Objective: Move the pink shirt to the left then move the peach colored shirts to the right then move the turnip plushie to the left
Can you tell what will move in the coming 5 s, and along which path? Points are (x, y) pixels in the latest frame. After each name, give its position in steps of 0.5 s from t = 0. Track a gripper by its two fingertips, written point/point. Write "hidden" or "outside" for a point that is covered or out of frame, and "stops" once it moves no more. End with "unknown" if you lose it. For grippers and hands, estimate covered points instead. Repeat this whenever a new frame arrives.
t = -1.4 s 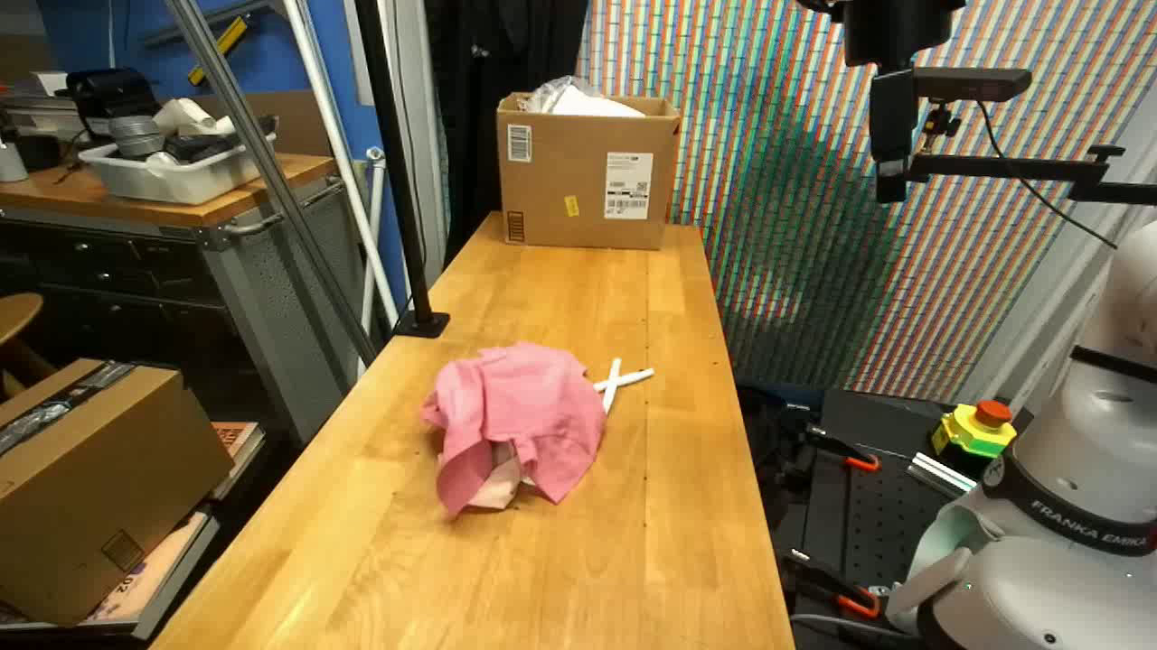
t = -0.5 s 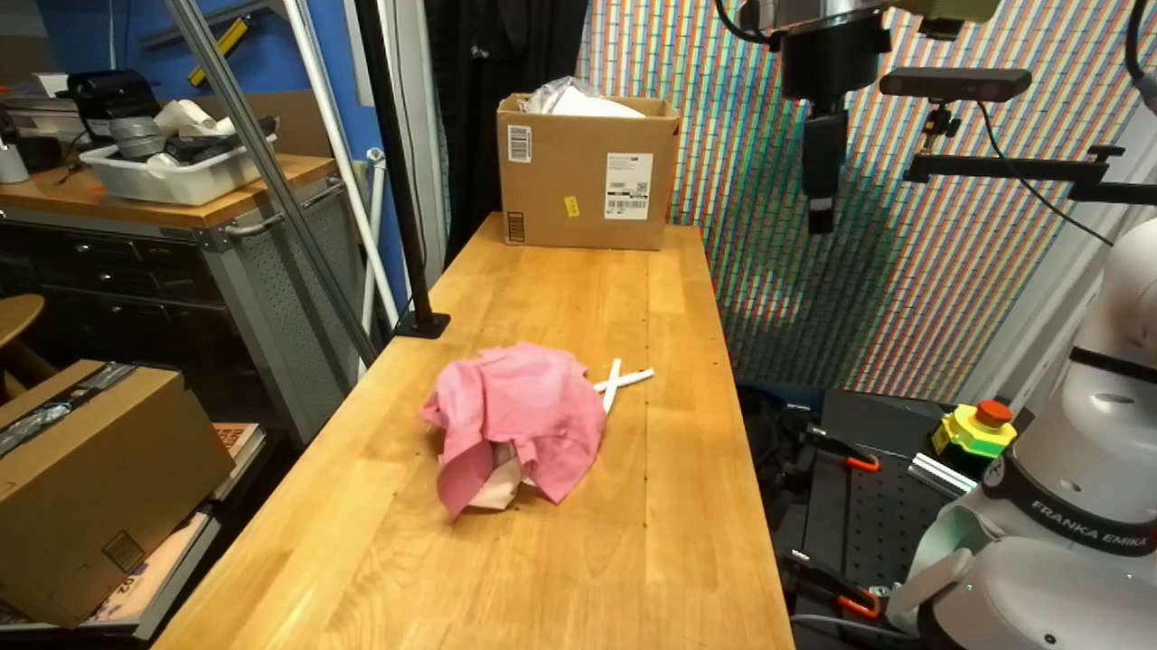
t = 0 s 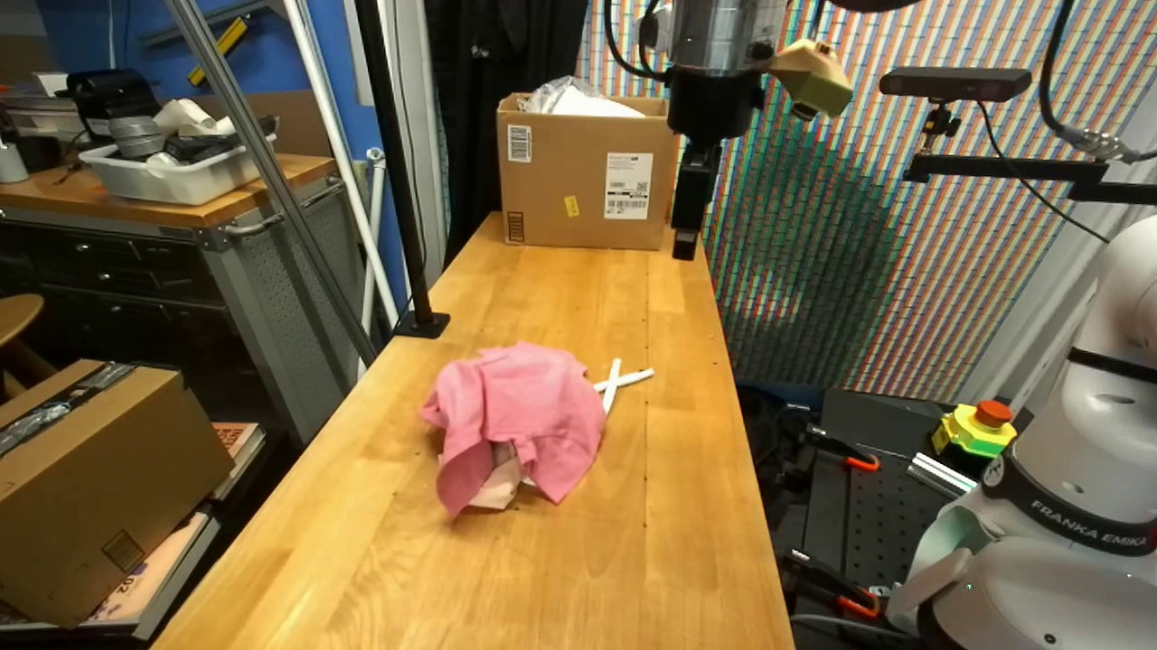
pink shirt: (515, 419) (515, 419) (515, 419) (515, 419) (515, 419) (515, 419) (515, 419) (515, 419) (514, 416) (513, 417) (503, 397)
gripper: (693, 215)/(684, 254) (622, 233)/(613, 278) (549, 241)/(538, 288) (520, 288)/(509, 337) (517, 338)/(512, 391) (496, 370)/(488, 425) (485, 383)/(477, 440) (500, 393)/(496, 450) (500, 384)/(490, 443) (506, 384)/(494, 438) (498, 397)/(493, 418)

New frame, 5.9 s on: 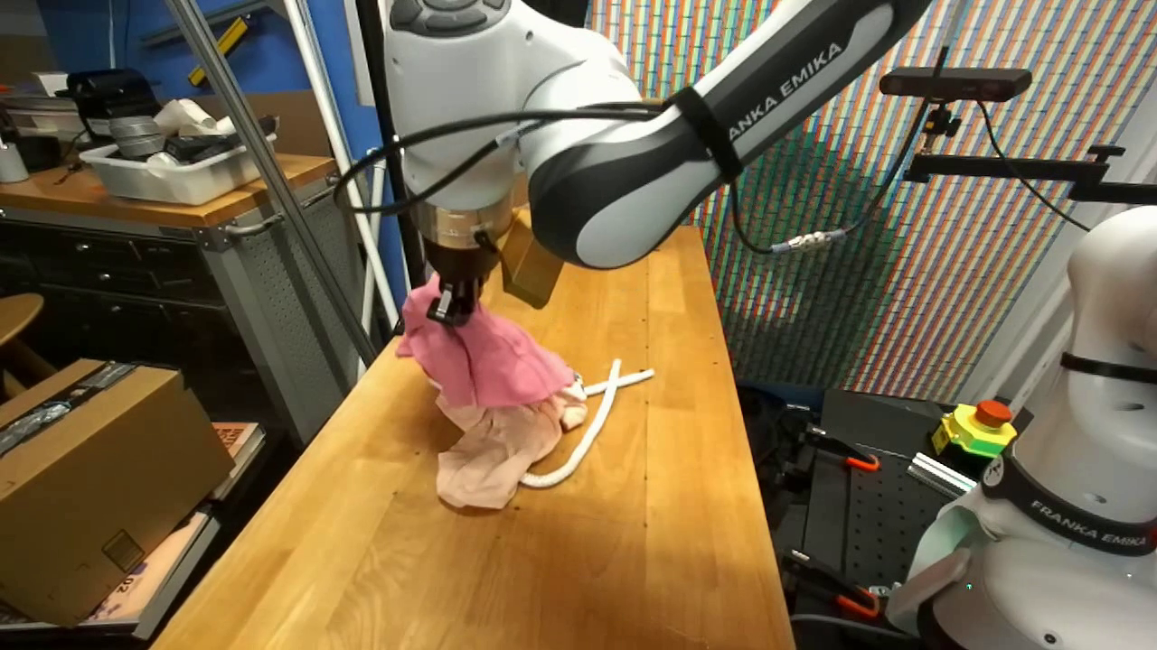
pink shirt: (479, 348) (455, 240) (477, 177) (536, 142) (564, 123) (581, 113) (586, 118) (586, 215) (586, 260) stops
gripper: (468, 312)/(464, 319) (447, 188)/(442, 194) (475, 123)/(469, 128) (539, 89)/(534, 93) (564, 75)/(559, 78) (580, 65)/(576, 69) (587, 60)/(582, 64) (594, 55)/(579, 68) (603, 42)/(571, 72) (583, 62)/(553, 93) (558, 131)/(528, 163)

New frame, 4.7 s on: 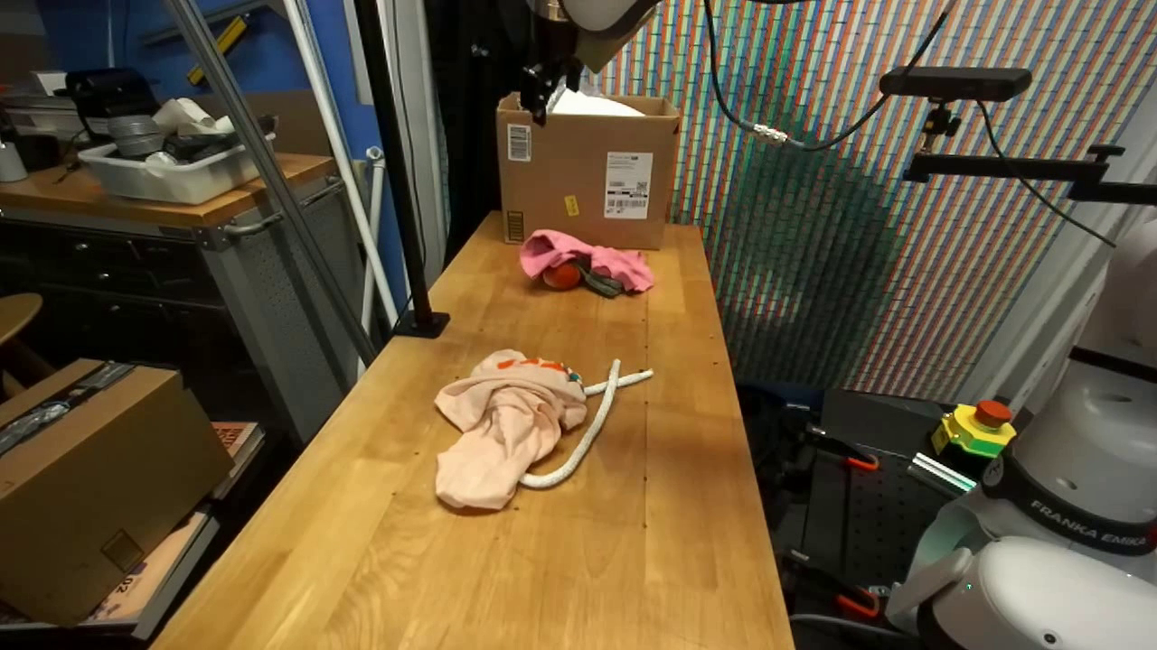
gripper: (571, 88)/(541, 120) (553, 169)/(521, 199) (552, 230)/(524, 259) (560, 279)/(545, 311) (557, 329)/(549, 369) (542, 346)/(530, 389) (543, 360)/(528, 404) (546, 370)/(529, 413) (546, 365)/(528, 407) (551, 375)/(534, 415) (544, 389)/(537, 407)

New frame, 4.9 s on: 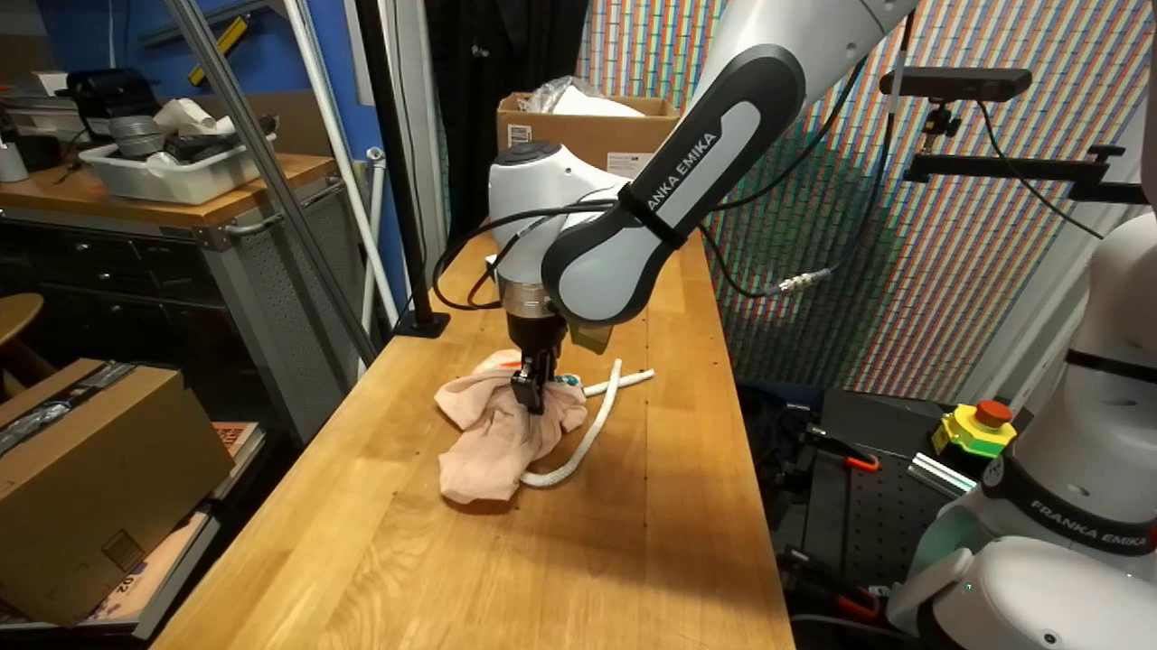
peach printed shirt: (506, 424) (504, 419) (499, 394) (483, 367) (458, 378) (440, 405) (437, 450) (371, 452) (364, 485) (383, 510) (389, 513)
gripper: (546, 387)/(536, 410) (538, 389)/(536, 395) (529, 354)/(526, 360) (512, 314)/(509, 320) (488, 308)/(485, 315) (472, 346)/(468, 350) (469, 380)/(465, 383) (408, 390)/(403, 394) (388, 402)/(383, 408) (412, 383)/(393, 417) (461, 306)/(445, 356)

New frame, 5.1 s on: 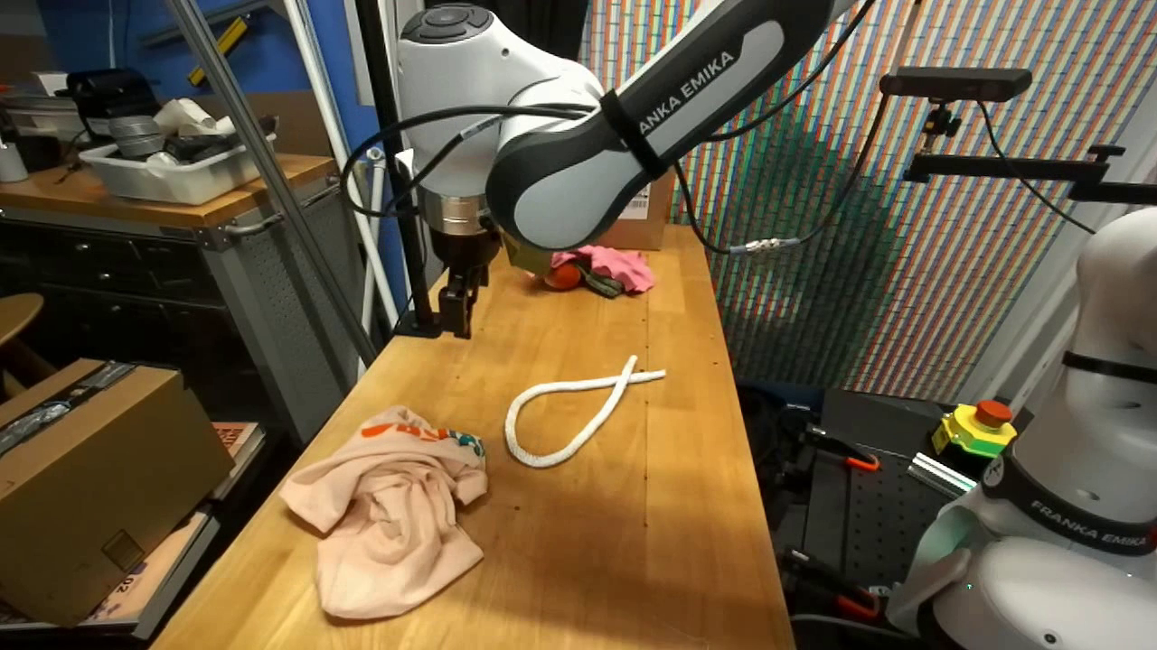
gripper: (479, 284)/(463, 333) (538, 253)/(525, 301) (563, 241)/(560, 291) (562, 222)/(556, 269) (577, 225)/(557, 263) (587, 243)/(559, 273) (597, 251)/(570, 278) (605, 254)/(580, 277) (607, 262)/(583, 284) (603, 271)/(579, 292) (607, 281)/(580, 298)

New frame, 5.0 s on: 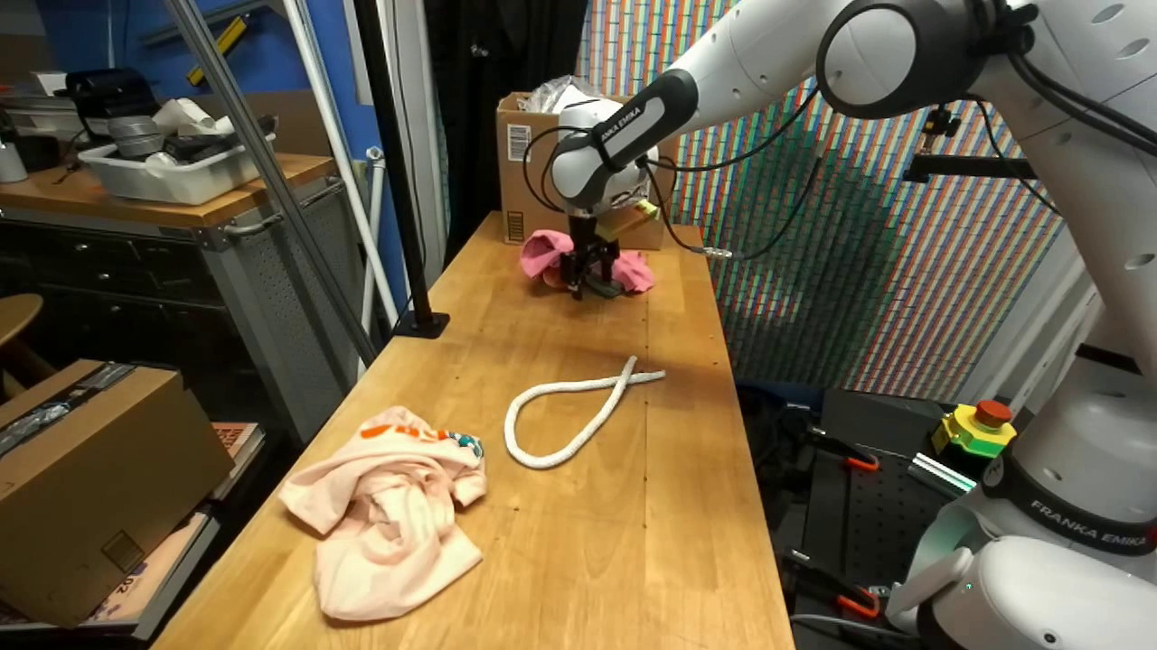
gripper: (607, 281)/(580, 298) (608, 291)/(582, 308) (610, 285)/(583, 302) (616, 277)/(590, 295) (625, 271)/(598, 290) (626, 275)/(601, 296) (627, 273)/(602, 295) (632, 279)/(604, 295) (640, 278)/(611, 290) (637, 284)/(613, 294) (625, 286)/(618, 289)

